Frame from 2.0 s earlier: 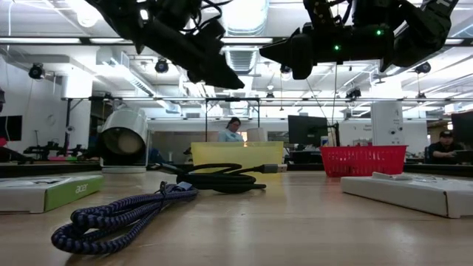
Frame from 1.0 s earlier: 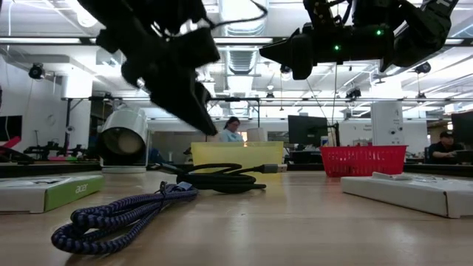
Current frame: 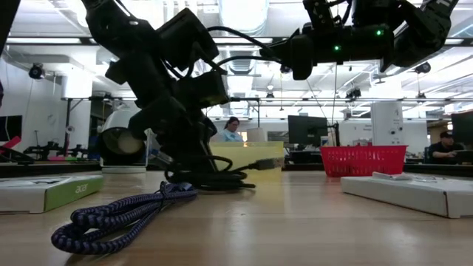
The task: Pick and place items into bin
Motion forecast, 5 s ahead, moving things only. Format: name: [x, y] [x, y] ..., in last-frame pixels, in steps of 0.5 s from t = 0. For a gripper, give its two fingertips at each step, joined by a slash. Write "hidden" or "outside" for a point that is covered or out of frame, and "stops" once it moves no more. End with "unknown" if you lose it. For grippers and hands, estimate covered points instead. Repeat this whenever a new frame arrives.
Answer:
coiled black cable: [212, 174] [222, 124] [235, 109] [232, 114] [240, 123] [238, 168] stops
blue braided cable: [123, 217] [123, 217] [123, 217] [123, 217] [123, 217] [123, 217] [123, 217] [123, 217] [123, 217] [123, 217] [141, 219]
robot's left gripper: [212, 182]/[212, 182] [226, 116]/[226, 117] [227, 97]/[227, 97] [220, 93]/[222, 96] [227, 91]/[231, 97] [229, 100]/[232, 106] [230, 105]/[224, 101] [202, 77]/[171, 73] [187, 116]/[140, 124] [199, 163]/[146, 175] [204, 195]/[150, 211]

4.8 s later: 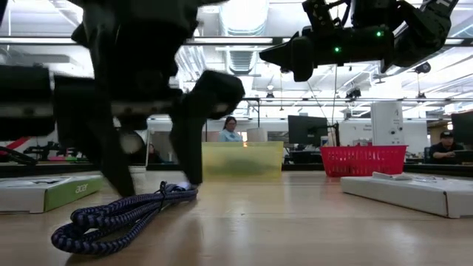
blue braided cable: [123, 217] [168, 221] [220, 211] [231, 161] [238, 125] [238, 112] [239, 130] [239, 164] stops
robot's left gripper: [194, 179]/[141, 192] [212, 196]/[161, 211] [214, 196]/[197, 201] [210, 175]/[208, 175] [229, 116]/[229, 117] [233, 109]/[233, 109] [232, 103]/[232, 106] [213, 104]/[211, 110] [196, 86]/[193, 80] [176, 80]/[186, 63] [160, 99]/[178, 85]

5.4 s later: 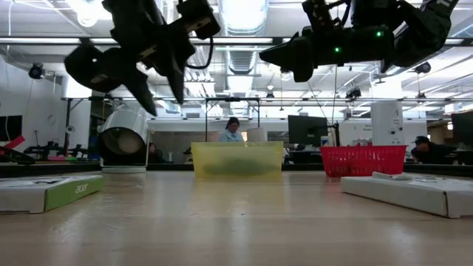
white and green Acer box: [46, 193] [46, 193] [46, 193] [46, 193] [46, 193] [46, 193] [36, 192] [48, 167] [68, 136] [72, 98] [27, 47]
robot's left gripper: [157, 111]/[178, 100] [154, 117]/[178, 108] [136, 124]/[162, 117] [86, 145]/[122, 138] [70, 165]/[106, 160] [51, 189]/[88, 185] [30, 202]/[64, 204] [42, 202]/[54, 203] [65, 177]/[65, 177] [51, 73]/[51, 73] outside

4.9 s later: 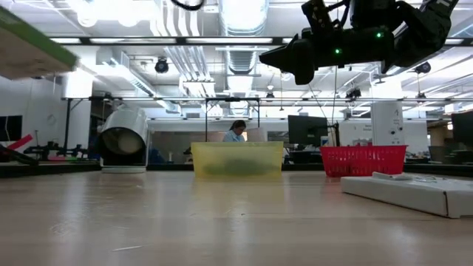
white and green Acer box: [27, 47] hidden hidden hidden [6, 37] hidden hidden hidden hidden hidden hidden
robot's right gripper: [259, 58]/[260, 57] [259, 58]/[260, 57] [259, 58]/[260, 57] [258, 57]/[260, 56] [253, 41]/[254, 41] [252, 39]/[253, 39] [252, 43]/[253, 43] [252, 43]/[253, 43] [252, 42]/[253, 42] [252, 43]/[253, 43] [251, 51]/[252, 51]

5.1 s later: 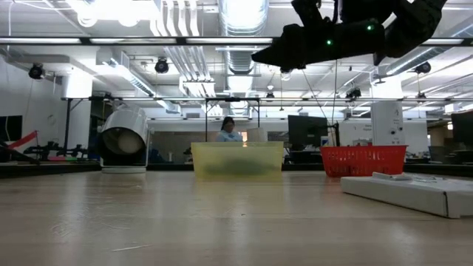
flat white box: [415, 194] [415, 194] [415, 194] [415, 194] [415, 194] [415, 194] [415, 194] [415, 194] [414, 194] [412, 194] [393, 184]
robot's left gripper: outside [140, 7]/[138, 5] [140, 13]/[140, 13] [141, 17]/[140, 17] stops
robot's right gripper: [251, 56]/[252, 56] [250, 67]/[251, 67] [245, 65]/[245, 66] [284, 74]/[279, 83] [280, 52]/[289, 75] [288, 54]/[305, 78] [327, 93]/[352, 113] [338, 131]/[370, 144] [363, 186]/[395, 189] [386, 216]/[409, 215] [376, 196]/[376, 196]

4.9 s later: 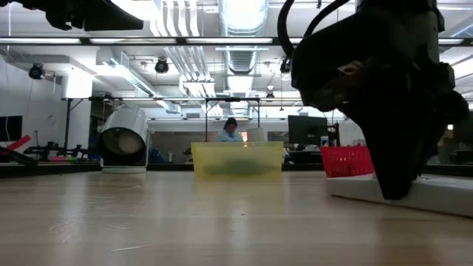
flat white box: [408, 194] [335, 148] [271, 44] [234, 15] hidden hidden hidden hidden hidden [201, 1] [122, 22]
robot's left gripper: [141, 20]/[140, 21] [141, 20]/[140, 20] [143, 6]/[140, 5] [157, 1]/outside outside outside outside outside outside outside outside
robot's right gripper: [392, 206]/[394, 206] [315, 148]/[315, 148] [266, 50]/[266, 50] outside outside outside outside outside outside outside outside

